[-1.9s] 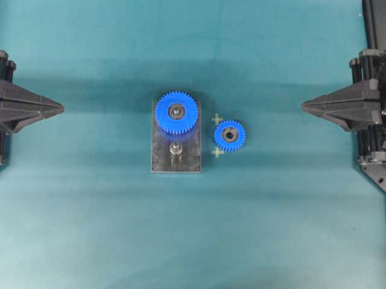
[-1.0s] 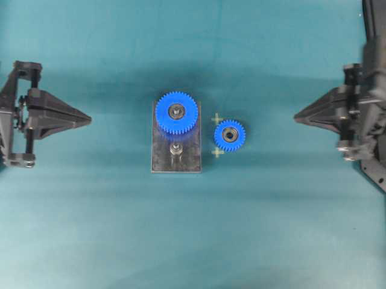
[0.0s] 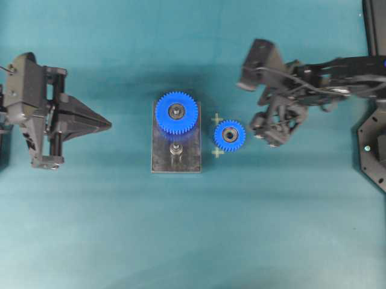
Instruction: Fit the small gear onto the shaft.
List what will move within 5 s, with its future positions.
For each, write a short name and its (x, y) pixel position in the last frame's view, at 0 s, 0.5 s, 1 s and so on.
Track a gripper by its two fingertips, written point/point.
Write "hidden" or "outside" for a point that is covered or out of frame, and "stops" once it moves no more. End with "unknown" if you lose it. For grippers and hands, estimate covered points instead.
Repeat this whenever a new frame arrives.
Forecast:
small blue gear: (230, 135) (230, 135) (230, 135) (226, 135) (204, 139) (189, 141) (184, 143) (179, 144) (176, 145) stops
left gripper: (111, 124)/(111, 126) (114, 125)/(114, 127) (115, 125)/(115, 127) (115, 125)/(115, 127) (114, 126)/(114, 129) (114, 128)/(114, 130) (113, 129)/(113, 132) (113, 131)/(113, 134) stops
right gripper: (253, 123)/(252, 126) (232, 132)/(230, 135) (231, 132)/(229, 137) (227, 133)/(225, 138) (206, 136)/(203, 141) (190, 139)/(188, 144) (185, 140)/(183, 145) (180, 142)/(178, 147) (177, 143)/(175, 148) stops

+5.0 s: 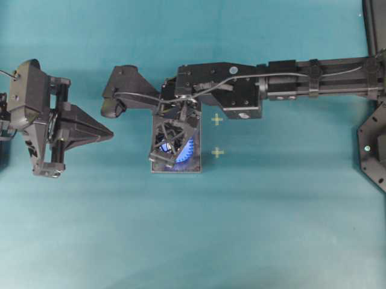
right gripper: (177, 142)/(174, 146) (180, 145)/(178, 149) (183, 149)/(181, 152) (185, 150)/(184, 153) (188, 151)/(186, 155) (185, 146)/(183, 149) (181, 140)/(179, 143) (187, 150)/(185, 153) (184, 132)/(183, 135) (186, 132)/(185, 135) (201, 156)/(200, 159)

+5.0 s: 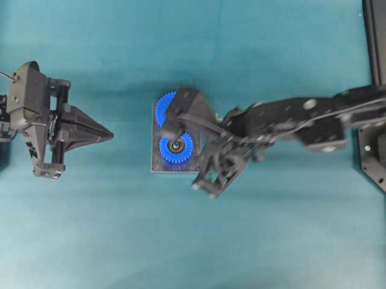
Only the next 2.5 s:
right gripper: (201, 157)/(200, 160) (208, 151)/(207, 154) (214, 145)/(214, 148) (217, 140)/(217, 142) (213, 136)/(213, 139) (210, 133)/(210, 135)

